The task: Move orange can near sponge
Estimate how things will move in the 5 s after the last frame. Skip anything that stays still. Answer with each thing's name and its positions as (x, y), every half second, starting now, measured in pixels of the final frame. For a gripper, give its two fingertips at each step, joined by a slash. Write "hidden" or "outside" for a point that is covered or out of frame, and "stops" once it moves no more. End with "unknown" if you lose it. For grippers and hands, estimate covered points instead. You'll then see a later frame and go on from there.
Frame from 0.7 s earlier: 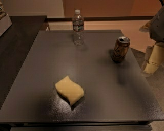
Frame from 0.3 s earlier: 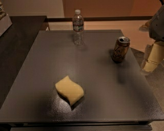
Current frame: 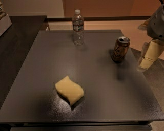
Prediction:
orange soda can: (120, 50) (120, 50) (120, 50) (120, 50) (120, 50) (120, 50) (118, 51) (111, 52) (103, 57) (95, 65) (90, 69)
robot gripper: (140, 70)/(139, 28) (133, 63)/(137, 25) (126, 58)/(134, 26) (123, 58)/(131, 28) (121, 55)/(126, 34) (119, 52)/(121, 41) (118, 51)/(119, 42) (111, 53)/(112, 43) (103, 58)/(104, 46) (95, 66)/(95, 52) (91, 71)/(90, 56)

